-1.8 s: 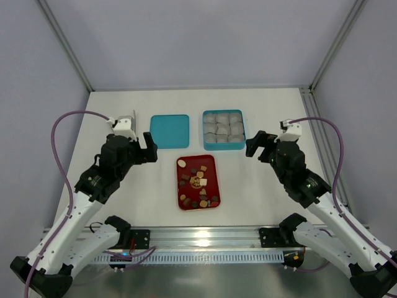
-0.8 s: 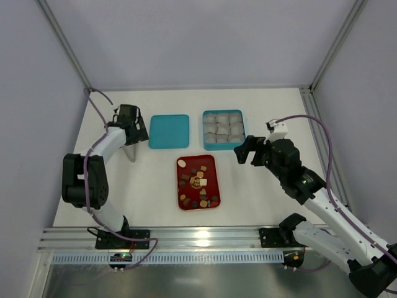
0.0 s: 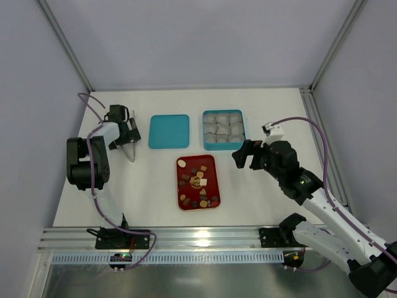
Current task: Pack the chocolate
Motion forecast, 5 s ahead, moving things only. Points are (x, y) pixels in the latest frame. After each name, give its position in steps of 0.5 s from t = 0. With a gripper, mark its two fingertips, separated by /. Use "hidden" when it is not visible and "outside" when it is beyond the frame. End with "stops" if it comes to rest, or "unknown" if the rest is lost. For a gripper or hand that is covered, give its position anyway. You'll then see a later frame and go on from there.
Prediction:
metal tongs: (127, 136) (127, 136) (127, 136) (127, 137) (127, 140) (127, 134) (133, 133) (148, 141) (165, 154) (179, 164) (188, 169)
robot's left gripper: (118, 148)/(136, 141) (120, 146)/(135, 140) (120, 145)/(136, 140) (123, 146)/(136, 141) (124, 150)/(134, 147) (123, 147)/(134, 143) (125, 143)/(137, 140) (141, 146)/(153, 144) (158, 157)/(170, 158) (171, 168)/(183, 171) (180, 170)/(191, 173)
robot's right gripper: (234, 154)/(254, 152) (234, 155)/(254, 154) (233, 156)/(253, 156) (234, 158)/(253, 158) (234, 158)/(253, 159) (233, 158)/(252, 158) (232, 158)/(251, 159) (231, 159)/(250, 159) (231, 159)/(250, 160) (233, 159)/(252, 161) (234, 161)/(253, 163)

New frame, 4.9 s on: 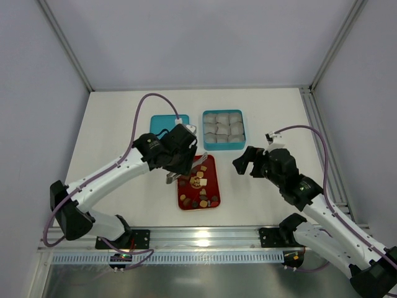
metal tongs: (187, 168) (192, 171) (195, 172) (194, 174) (194, 175) (194, 176) (194, 177) (194, 177) (194, 173) (196, 167) (197, 160)
robot's left gripper: (178, 169)/(189, 172) (185, 171)/(196, 175) (187, 174)/(197, 177) (188, 176)/(197, 179) (189, 177)/(196, 180) (188, 179)/(196, 182) (187, 180)/(194, 184) (189, 180)/(195, 183) (189, 177)/(195, 180) (190, 173)/(196, 176) (194, 163)/(200, 165)

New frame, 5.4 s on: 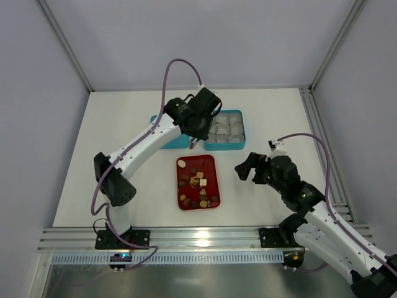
metal tongs: (202, 130) (204, 116) (206, 122) (207, 121) (207, 119) (195, 132) (181, 156) (173, 171) stops
robot's left gripper: (198, 135)/(204, 137) (199, 122)/(205, 123) (202, 123)/(207, 124) (201, 124)/(208, 125) (204, 120)/(211, 121) (190, 133)/(198, 135) (173, 165)/(180, 167) (168, 172)/(176, 174) stops

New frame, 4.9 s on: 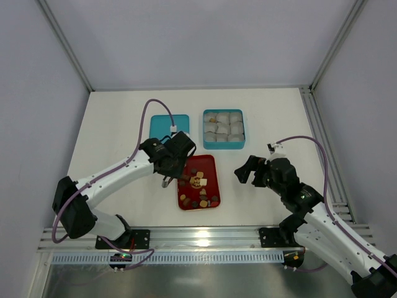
metal tongs: (175, 172) (175, 173) (175, 174) (174, 175) (173, 176) (176, 174) (176, 174) (177, 171) (179, 168) (181, 165) (192, 150)
robot's left gripper: (169, 173)/(177, 175) (170, 174)/(178, 176) (170, 174)/(178, 176) (169, 176)/(177, 178) (168, 177)/(176, 179) (171, 177)/(178, 179) (171, 177)/(178, 179) (173, 174)/(179, 176) (175, 173)/(180, 175) (177, 169)/(182, 171) (190, 152)/(196, 153)

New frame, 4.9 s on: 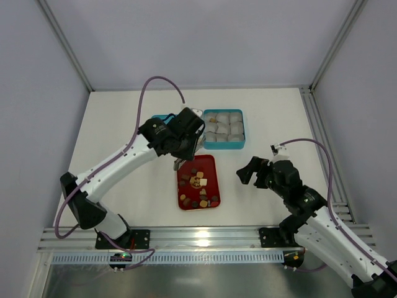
metal tongs: (190, 153) (210, 133) (214, 127) (217, 125) (217, 125) (214, 125) (195, 156) (181, 180) (178, 187) (180, 188) (182, 189)
white oval chocolate: (200, 141) hidden hidden hidden hidden (222, 120) stops
robot's left gripper: (186, 155)/(192, 157) (208, 134)/(214, 135) (210, 126)/(216, 128) (212, 128)/(219, 130) (214, 126)/(222, 128) (209, 127)/(217, 129) (189, 158)/(198, 160) (174, 181)/(183, 184) (172, 188)/(181, 190) (174, 189)/(183, 192) (176, 191)/(184, 194)
robot's right gripper: (238, 171)/(256, 174) (246, 166)/(265, 168) (252, 169)/(272, 171) (252, 170)/(272, 173) (252, 170)/(272, 173) (252, 169)/(271, 172) (248, 170)/(267, 172) (246, 171)/(265, 173) stops

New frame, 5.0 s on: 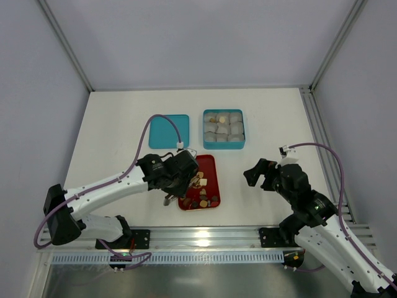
metal tongs: (182, 189) (184, 189) (184, 191) (184, 188) (193, 171) (213, 141) (229, 126) (231, 128) (231, 128) (229, 125) (208, 140)
small tan chocolate: (192, 181) (192, 181) (192, 181) (193, 179) (194, 175) hidden hidden hidden hidden (238, 119) (238, 119)
robot's left gripper: (176, 191)/(184, 194) (178, 192)/(185, 194) (179, 193)/(185, 195) (180, 191)/(185, 193) (186, 176)/(190, 178) (212, 137)/(217, 138) (228, 127)/(232, 129) (228, 128)/(232, 129) (227, 127)/(233, 129) (226, 125)/(233, 127) (207, 127)/(214, 129)
robot's right gripper: (245, 172)/(264, 175) (245, 173)/(264, 176) (245, 173)/(264, 176) (245, 173)/(264, 176) (245, 173)/(264, 176) (250, 171)/(269, 174) (257, 172)/(277, 174) (259, 174)/(278, 176) (259, 174)/(278, 176) (259, 174)/(278, 177) (252, 171)/(272, 173)

